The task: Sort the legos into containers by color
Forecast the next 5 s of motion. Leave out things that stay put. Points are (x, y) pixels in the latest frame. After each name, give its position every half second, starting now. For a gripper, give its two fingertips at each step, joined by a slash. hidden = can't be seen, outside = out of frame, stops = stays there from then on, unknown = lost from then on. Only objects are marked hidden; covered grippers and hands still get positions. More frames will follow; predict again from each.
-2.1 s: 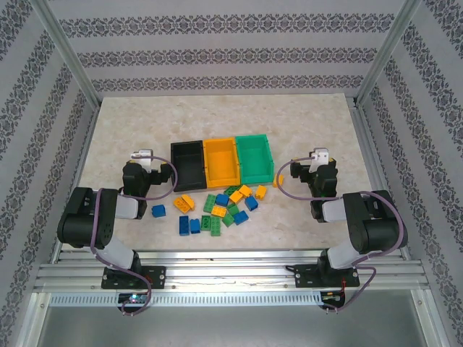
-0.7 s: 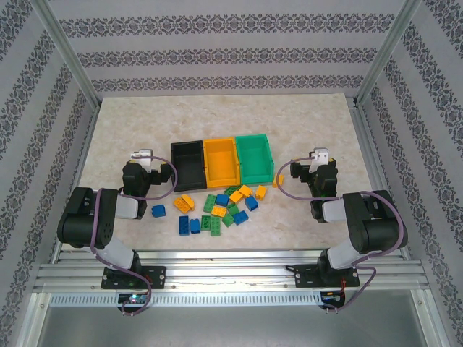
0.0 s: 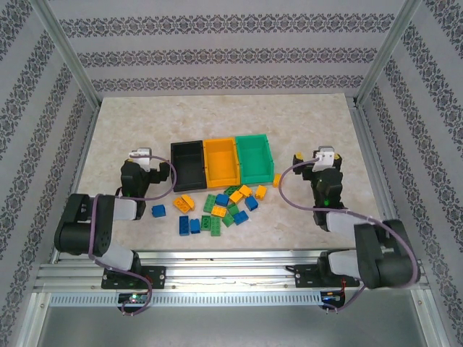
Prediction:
robot's left gripper: (139, 158)/(163, 160) (132, 153)/(157, 149) (144, 175)/(163, 165) (152, 199)/(171, 186) (166, 211)/(183, 207) (171, 206)/(188, 204) (167, 205)/(185, 203) (168, 206)/(187, 204) (176, 206)/(187, 204) (173, 201)/(188, 199) (168, 210)/(188, 208)
robot's right gripper: (301, 153)/(328, 153) (303, 147)/(326, 152) (281, 162)/(303, 167) stops

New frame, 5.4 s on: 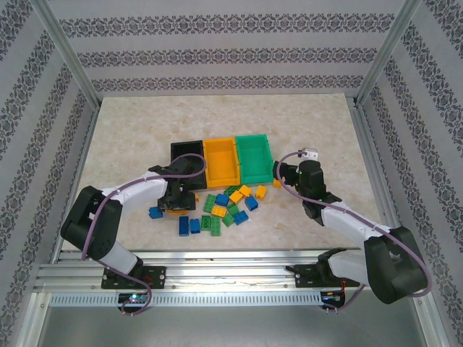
yellow lego brick: (178, 209) (179, 208) hidden hidden hidden (186, 163) (186, 163) (186, 163) hidden (186, 163) hidden
long blue lego brick: (184, 226) (184, 226) (184, 226) (184, 226) (184, 226) (184, 226) (183, 226) hidden hidden hidden (254, 157)
robot's left gripper: (169, 208)/(189, 208) (173, 210)/(189, 210) (175, 183)/(191, 182) (177, 159)/(198, 160) (171, 196)/(190, 197) (174, 228)/(190, 229) (176, 235)/(190, 234) (179, 229)/(186, 228) (205, 184)/(211, 185) (245, 147)/(253, 148) (238, 154)/(252, 157)

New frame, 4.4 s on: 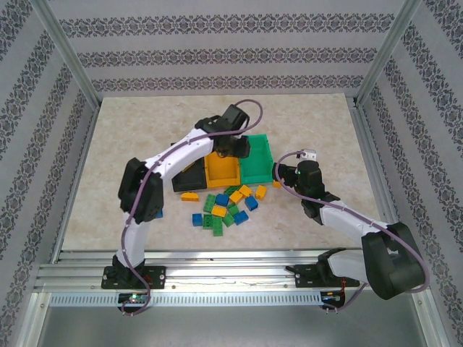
small blue lego brick: (197, 220) (197, 220) (197, 220) (197, 220) (195, 220) (193, 221) (191, 221) (189, 222) stops
green lego brick: (208, 221) (208, 221) (208, 221) (208, 221) hidden hidden hidden (198, 223) stops
long green lego brick: (218, 226) (218, 226) (218, 226) (218, 226) hidden hidden hidden hidden hidden hidden (217, 166)
robot's left gripper: (238, 152)/(244, 153) (242, 150)/(256, 153) (214, 158)/(229, 160) (178, 173)/(193, 173) (176, 171)/(190, 171) stops
robot's right gripper: (278, 164)/(302, 167) (278, 164)/(302, 167) (264, 169)/(286, 170) (227, 207)/(241, 202) (206, 222)/(220, 216) (214, 234)/(227, 226) (206, 233)/(218, 225) (212, 231)/(218, 228) (219, 186)/(225, 184) (214, 173)/(227, 169) (233, 208)/(248, 202)

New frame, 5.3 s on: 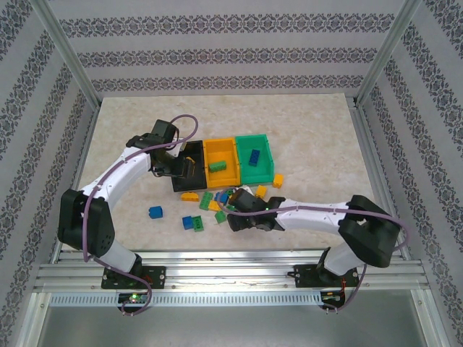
robot's left gripper: (174, 171)/(189, 173) (174, 171)/(188, 173) (174, 171)/(188, 173) (173, 171)/(187, 172) (171, 169)/(186, 171) (170, 170)/(185, 172) (168, 184)/(183, 185) (179, 197)/(195, 197) (180, 198)/(197, 198) (183, 196)/(201, 196) (179, 197)/(199, 198)
robot's right gripper: (234, 219)/(251, 213) (234, 219)/(244, 215) (233, 208)/(243, 204) (252, 176)/(262, 175) (245, 159)/(261, 158) (247, 162)/(264, 159) (253, 172)/(269, 168) (253, 169)/(269, 165) stops

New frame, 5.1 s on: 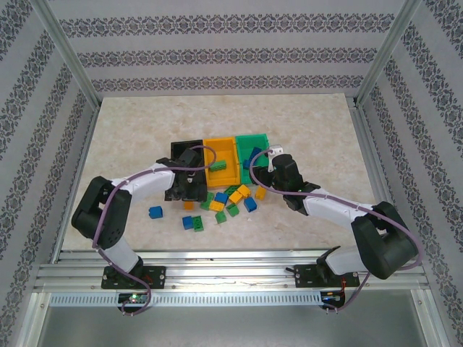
long yellow lego brick: (188, 202) (187, 202) (186, 200) (186, 192) (189, 179) (190, 172) stops
small yellow lego brick: (260, 192) (260, 192) (260, 192) (260, 192) (260, 192) (260, 192) (260, 192) hidden hidden hidden (194, 164)
robot's left gripper: (177, 198)/(200, 199) (183, 199)/(198, 200) (183, 204)/(192, 205) (185, 184)/(193, 185) (179, 160)/(199, 164) (174, 165)/(194, 168) (171, 165)/(191, 169) (169, 168)/(190, 173) (169, 168)/(190, 173) (163, 167)/(184, 172) (150, 165)/(171, 168)
robot's right gripper: (253, 168)/(270, 165) (253, 168)/(269, 165) (253, 168)/(270, 165) (253, 168)/(270, 165) (253, 168)/(270, 165) (251, 172)/(267, 170) (257, 191)/(272, 190) (251, 191)/(265, 191) (256, 190)/(264, 191) (225, 171)/(233, 169) (189, 156)/(202, 153)

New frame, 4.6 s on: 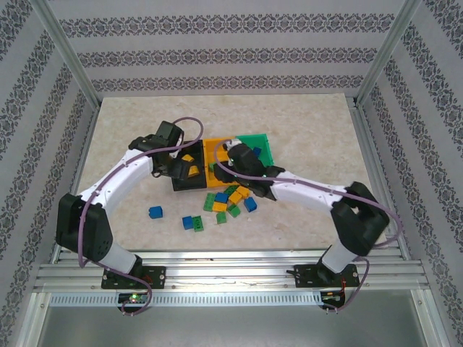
robot's left gripper: (161, 167)/(182, 172) (150, 165)/(171, 169) (150, 166)/(172, 169) (151, 166)/(173, 170) (152, 167)/(173, 170) (153, 167)/(174, 170) (153, 167)/(174, 170) (152, 167)/(173, 170) (147, 166)/(169, 168) stops
robot's right gripper: (217, 167)/(226, 165) (189, 156)/(201, 153) (219, 163)/(232, 161) (269, 176)/(283, 178) (274, 181)/(288, 184) (271, 178)/(284, 181) (272, 177)/(280, 179) (262, 170)/(270, 171) (212, 154)/(220, 153) (185, 153)/(198, 151) (209, 170)/(222, 168)

